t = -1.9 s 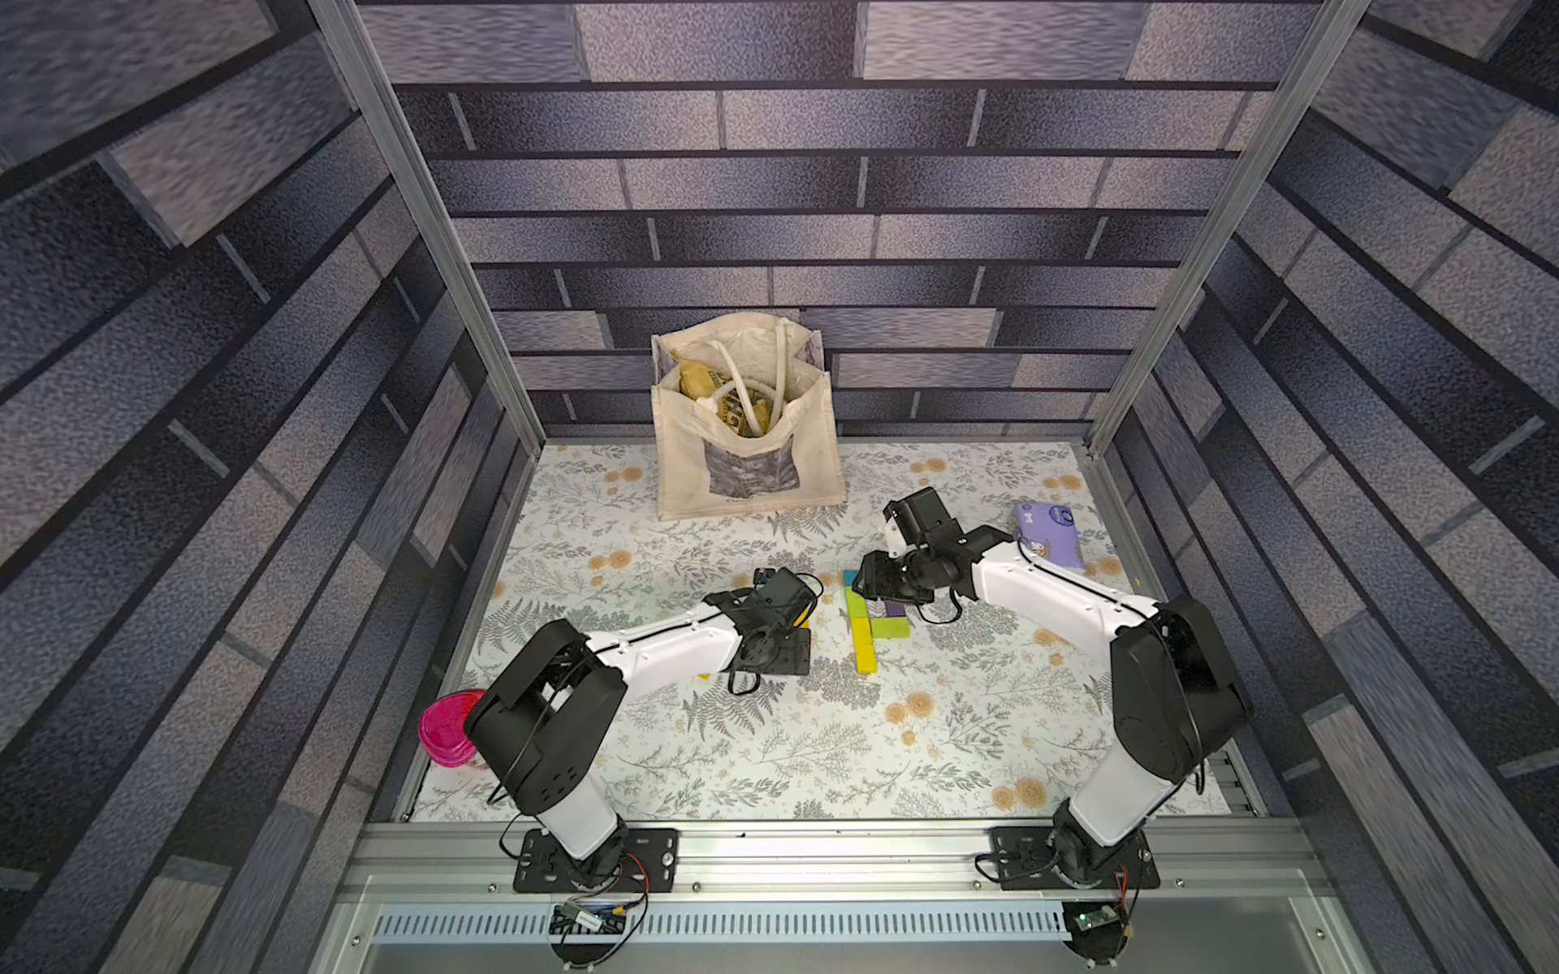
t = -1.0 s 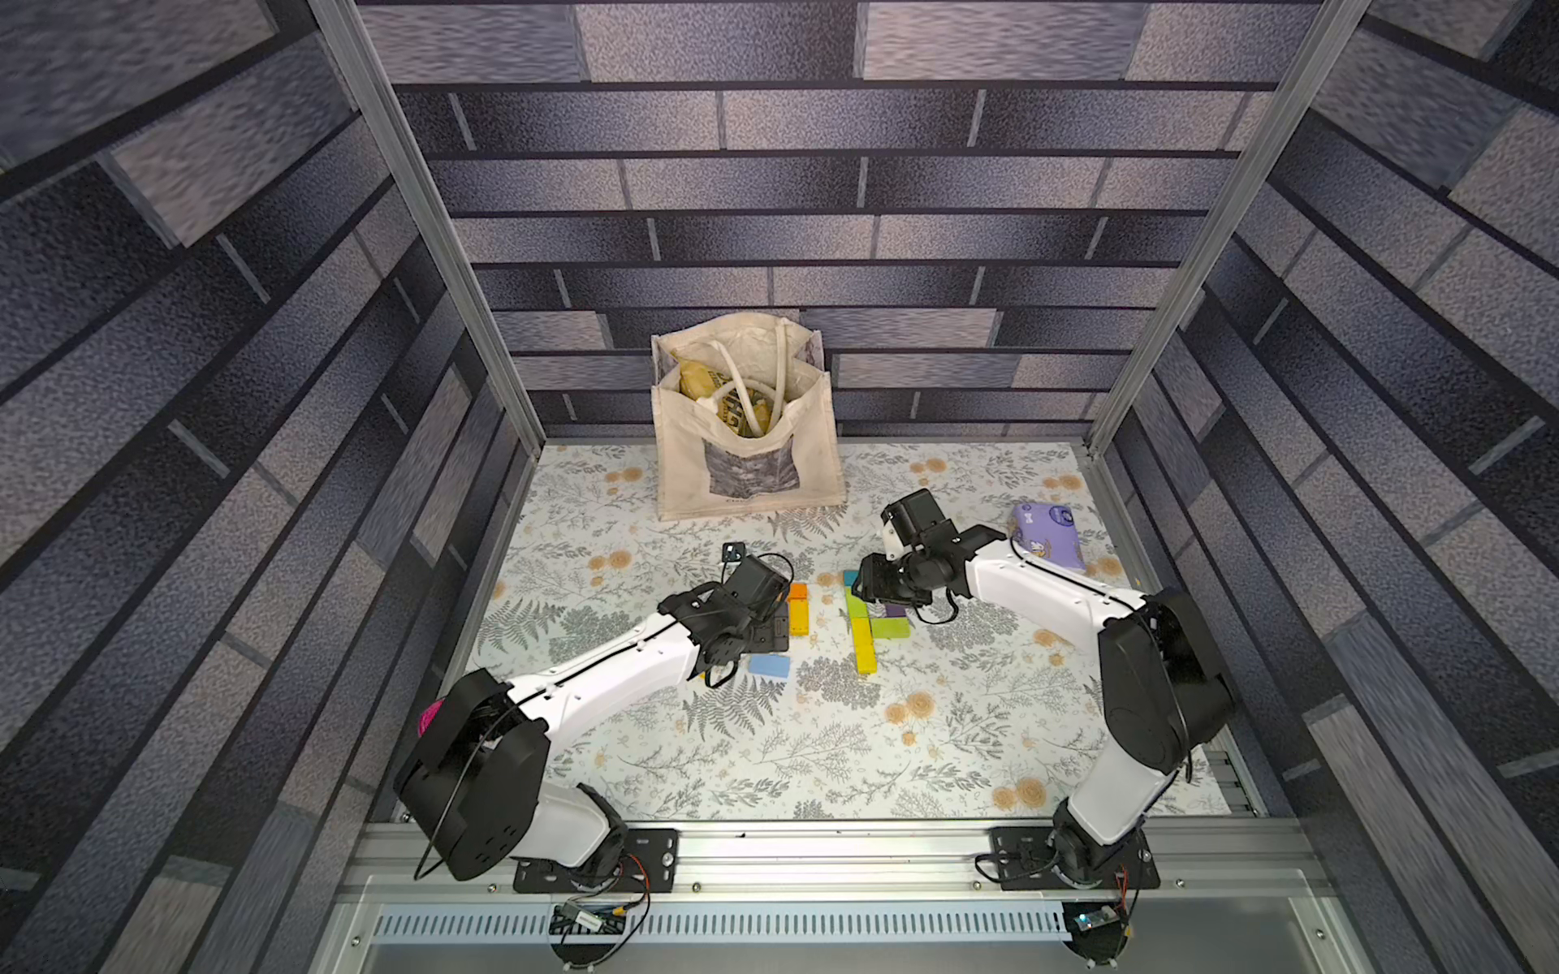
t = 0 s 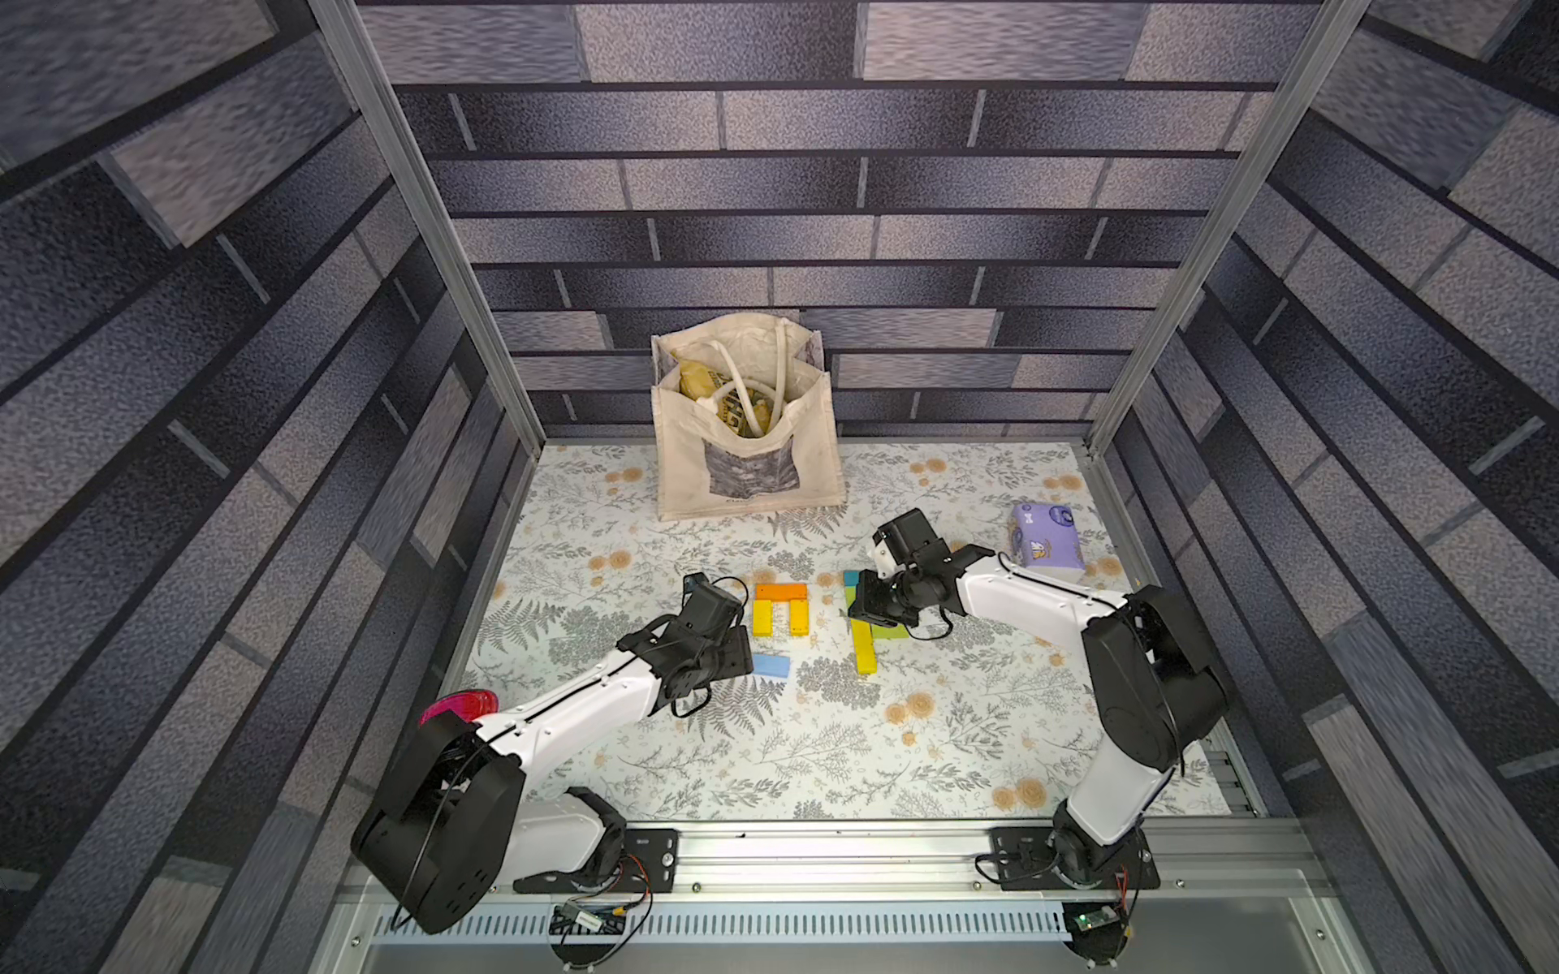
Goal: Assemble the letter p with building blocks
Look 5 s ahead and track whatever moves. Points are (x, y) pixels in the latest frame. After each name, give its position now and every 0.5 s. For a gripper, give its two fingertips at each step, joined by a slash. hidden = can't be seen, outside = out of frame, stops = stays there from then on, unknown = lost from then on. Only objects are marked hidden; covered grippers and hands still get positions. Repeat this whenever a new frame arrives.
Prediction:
robot's left gripper: (706, 656)/(747, 649) (750, 651)/(751, 651) (743, 660)/(744, 660) (752, 660)/(752, 660) (761, 657)/(761, 657) (770, 648)/(771, 648) stops
robot's right gripper: (848, 613)/(851, 614) (814, 650)/(814, 650) (804, 671)/(804, 671) (792, 667)/(793, 667) (800, 667)/(801, 667) (809, 655)/(810, 655) stops

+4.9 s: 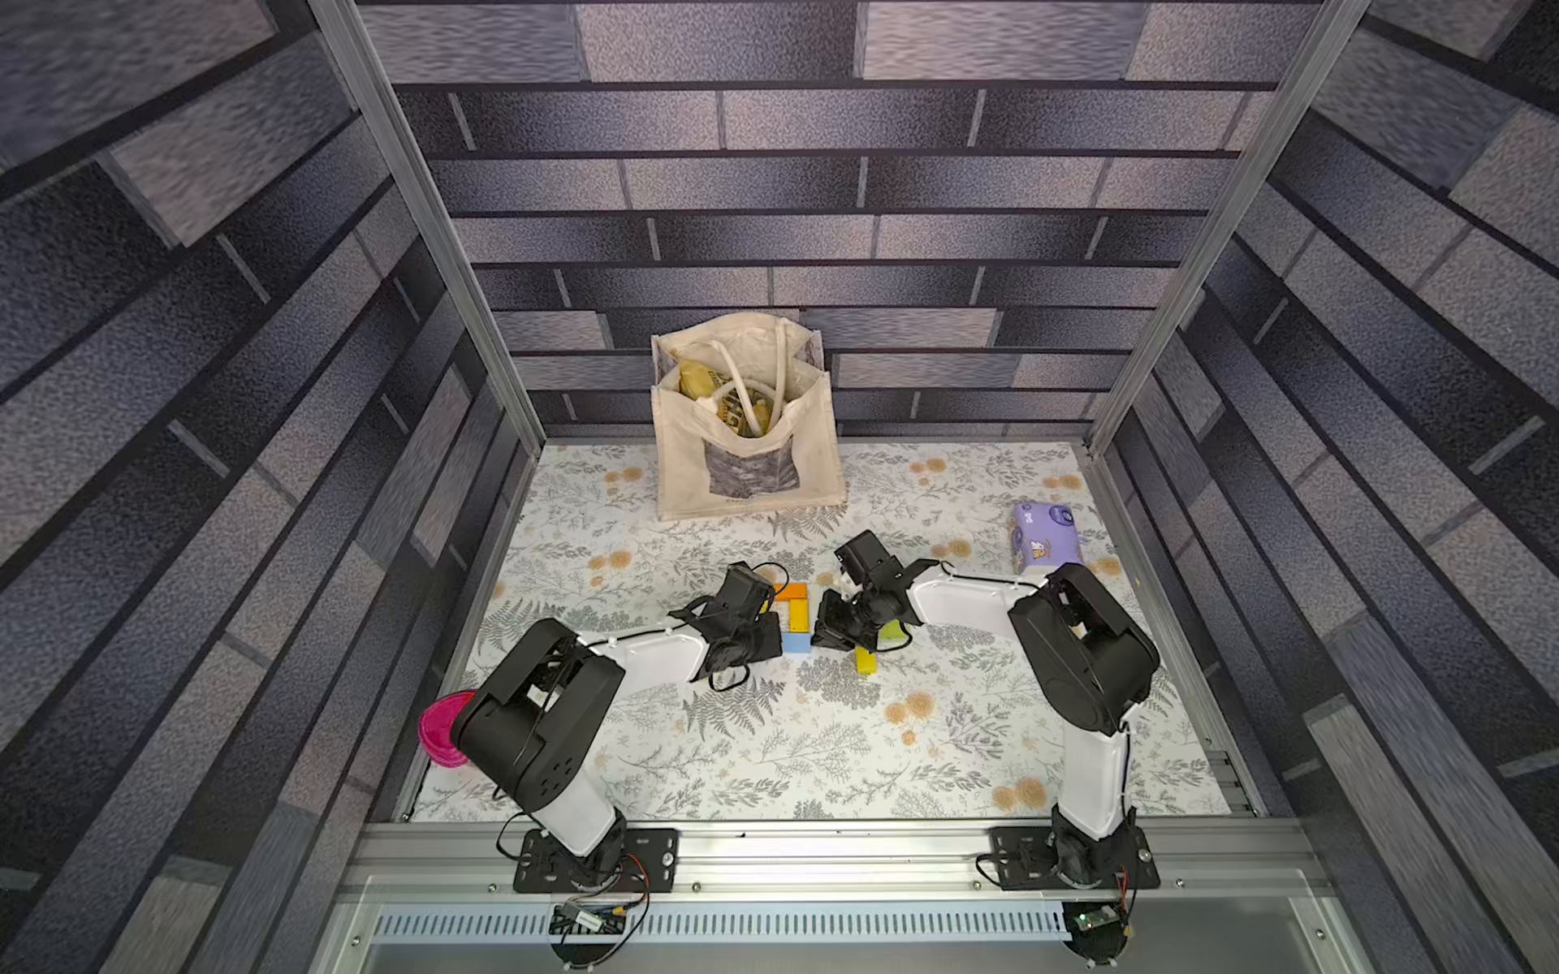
long yellow block: hidden hidden (709, 660) (711, 660) (723, 672) (743, 679) (753, 672) stops
robot's left gripper: (771, 642)/(771, 642) (746, 643)/(767, 639) (689, 645)/(727, 637) (695, 656)/(731, 649) (713, 664)/(729, 662) (735, 678)/(751, 675) (743, 669)/(759, 667) (747, 669)/(763, 667) (749, 667)/(767, 664) stops
robot's right gripper: (811, 643)/(812, 643) (812, 632)/(813, 632) (817, 598)/(818, 598) (828, 602)/(829, 603) (831, 607)/(832, 607) (839, 614)/(840, 614) (849, 623)/(850, 623) stops

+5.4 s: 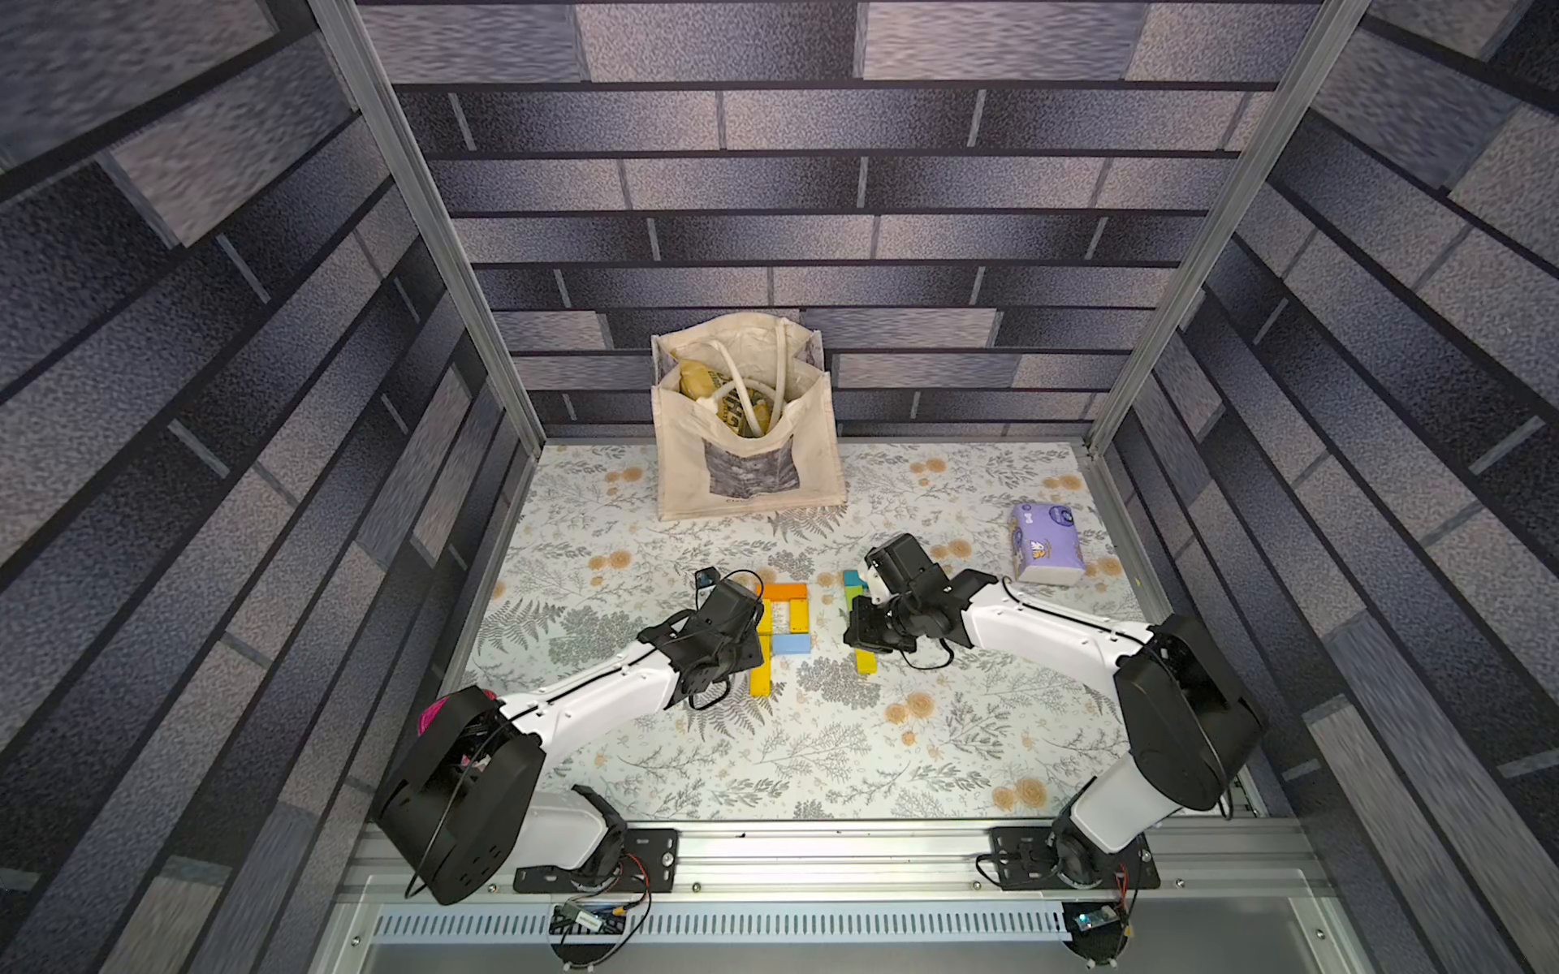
robot's left gripper: (728, 649)/(756, 641) (733, 658)/(749, 654) (729, 661)/(744, 658) (756, 686)/(756, 686) (759, 695)/(760, 695) (738, 649)/(745, 648) (652, 553)/(711, 540) (579, 567)/(639, 555) (577, 582)/(637, 572) (585, 577)/(644, 568) (576, 562)/(633, 552)
robot's right gripper: (845, 638)/(846, 638) (836, 641)/(837, 641) (833, 646)/(833, 646) (832, 646)/(833, 646) (837, 653)/(838, 654) (839, 648)/(840, 648) (890, 512)/(943, 513) (1005, 546)/(1066, 549) (1027, 537)/(1088, 551) (1018, 545)/(1079, 557) (1007, 564)/(1067, 575)

